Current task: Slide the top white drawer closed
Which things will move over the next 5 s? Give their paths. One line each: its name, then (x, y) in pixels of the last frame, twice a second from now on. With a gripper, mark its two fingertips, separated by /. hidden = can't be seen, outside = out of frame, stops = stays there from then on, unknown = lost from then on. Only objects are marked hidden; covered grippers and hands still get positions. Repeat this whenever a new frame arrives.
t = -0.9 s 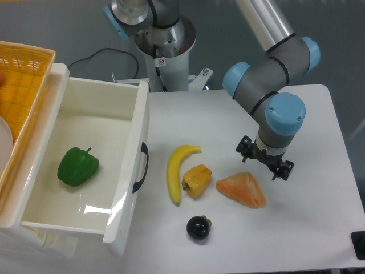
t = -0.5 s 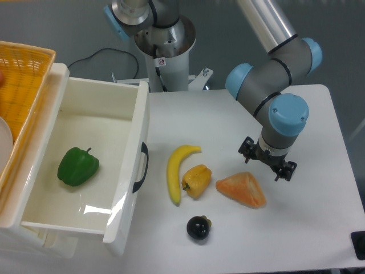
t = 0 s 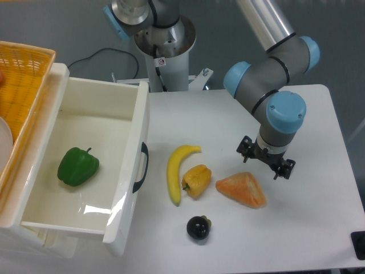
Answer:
top white drawer: (84, 163) (84, 163) (84, 163) (84, 163) (84, 163) (84, 163) (84, 163) (84, 163) (84, 163) (80, 162) (76, 161)
green bell pepper: (78, 167) (78, 167) (78, 167) (78, 167) (78, 167) (78, 167) (78, 167) (78, 167) (78, 167) (73, 166) (69, 164)
gripper: (275, 175)/(247, 159) (279, 169)/(249, 159) (242, 177)/(227, 172) (212, 180)/(198, 174) (195, 181)/(181, 175) (182, 175)/(173, 171) (181, 175)/(172, 171) (166, 177)/(157, 173) (158, 177)/(150, 173) (151, 174)/(143, 169) (149, 171)/(140, 166)

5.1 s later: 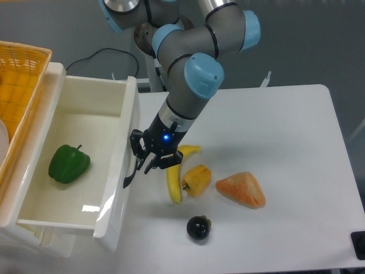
top white drawer: (75, 160) (71, 160) (64, 159) (55, 157) (44, 156) (30, 155) (16, 154) (10, 153) (7, 153) stops
green bell pepper: (69, 164) (65, 163) (58, 162) (50, 161) (40, 160) (27, 159) hidden hidden hidden hidden hidden
gripper: (148, 170)/(140, 166) (144, 168)/(135, 164) (136, 167)/(128, 162) (127, 165)/(118, 160) (116, 164)/(108, 158) (103, 161)/(95, 156) (90, 158)/(81, 153) (83, 157)/(75, 151) (82, 158)/(74, 152) (152, 168)/(122, 155) (254, 163)/(220, 155)

